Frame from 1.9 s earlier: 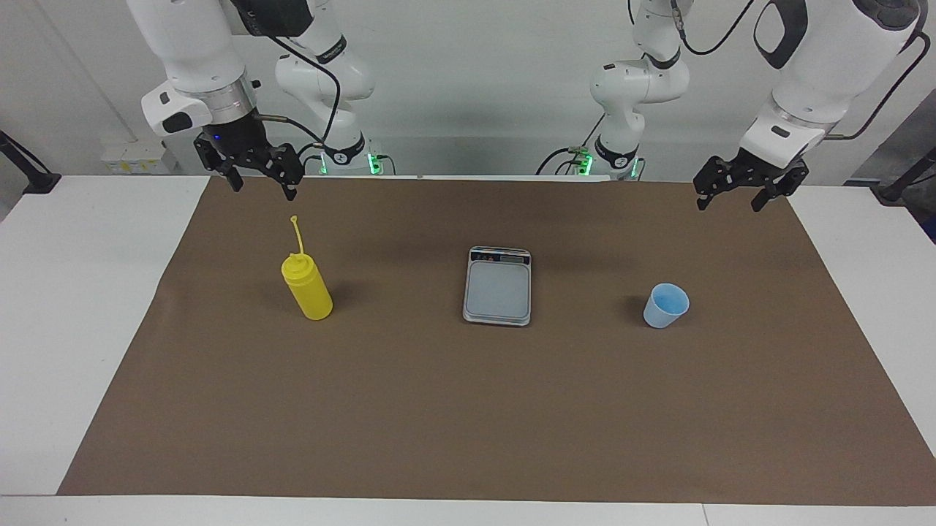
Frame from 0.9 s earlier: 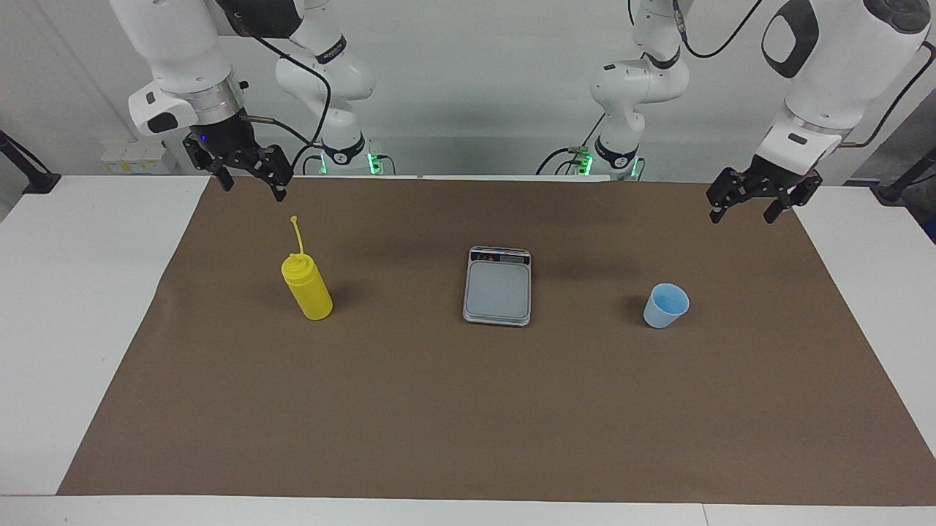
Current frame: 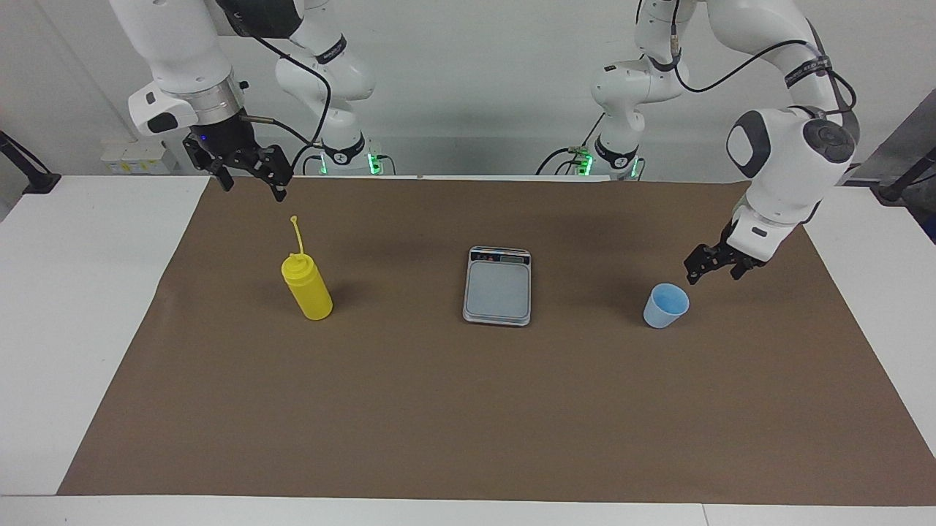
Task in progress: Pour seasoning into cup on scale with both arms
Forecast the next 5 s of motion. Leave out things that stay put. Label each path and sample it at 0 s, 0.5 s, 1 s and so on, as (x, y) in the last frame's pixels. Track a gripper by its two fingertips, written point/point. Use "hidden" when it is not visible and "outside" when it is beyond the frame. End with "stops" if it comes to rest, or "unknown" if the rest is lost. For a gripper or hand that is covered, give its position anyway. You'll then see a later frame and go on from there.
light blue cup: (665, 305) (665, 305) (665, 305) (670, 304) (631, 293) (549, 273) (509, 272) (506, 282) stops
robot's left gripper: (687, 289)/(725, 281) (674, 301)/(708, 291) (667, 308)/(685, 302) (684, 307)/(685, 306) (647, 295)/(648, 295) (557, 273)/(559, 273) (519, 274)/(521, 274) (521, 286)/(522, 286) (519, 289)/(521, 289) (520, 292)/(545, 289) (587, 271)/(632, 268)
robot's right gripper: (231, 187)/(280, 197) (231, 187)/(280, 197) (231, 187)/(280, 197) (231, 187)/(280, 197) (230, 187)/(279, 197) (227, 187)/(275, 197) (225, 187)/(267, 204) (218, 209)/(239, 235) (221, 237)/(230, 268) (244, 267)/(247, 301) (276, 274)/(276, 308)

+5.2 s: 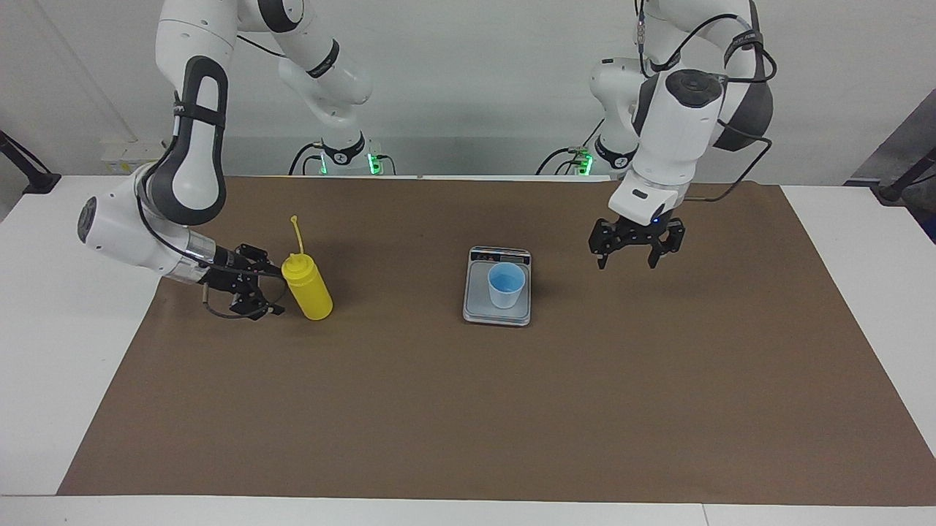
yellow squeeze bottle: (306, 285) (306, 285) (322, 291) (342, 297) (383, 299) (399, 301) (424, 299) (430, 307) (436, 310) (443, 309) (448, 312)
robot's left gripper: (616, 265)/(663, 264) (679, 245)/(730, 247) (712, 218)/(766, 219) (706, 215)/(760, 217) (708, 198)/(761, 201) stops
robot's right gripper: (286, 277)/(285, 312) (305, 278)/(303, 313) (315, 287)/(314, 310) (337, 293)/(336, 314) (378, 295)/(379, 316) (407, 291)/(412, 312) (419, 292)/(430, 311) (420, 300)/(435, 319) (422, 303)/(439, 321) (436, 299)/(455, 316) (441, 304)/(460, 321)

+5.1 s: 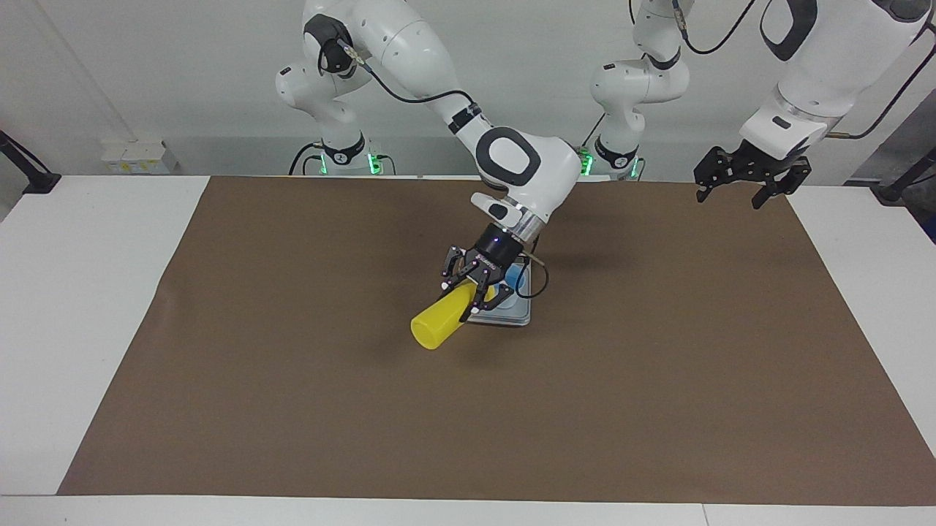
yellow squeeze bottle: (449, 313) (449, 313) (444, 311) (421, 298) (385, 288) (347, 282) (314, 279) (306, 276) (303, 276) stops
robot's right gripper: (440, 304)/(460, 321) (440, 305)/(459, 321) (438, 303)/(457, 319) (405, 288)/(417, 306) (370, 275)/(373, 296) (342, 276)/(342, 298) (311, 275)/(310, 296) (305, 273)/(305, 291) (299, 266)/(299, 297) (270, 254)/(273, 285) (274, 231)/(297, 257)

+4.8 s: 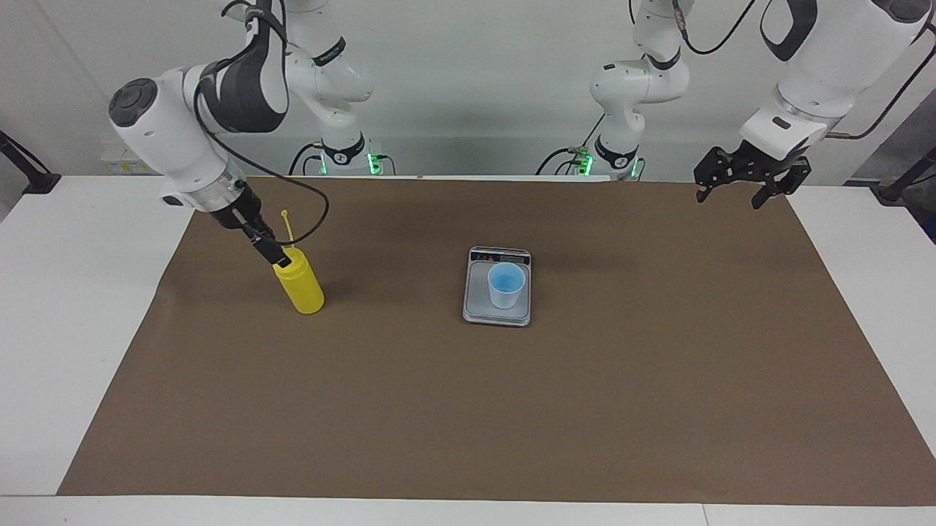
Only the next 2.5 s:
robot's right gripper: (268, 237)/(284, 264) (272, 230)/(309, 248) (269, 217)/(316, 227) (281, 203)/(329, 212) (277, 204)/(325, 212) (265, 203)/(313, 212)

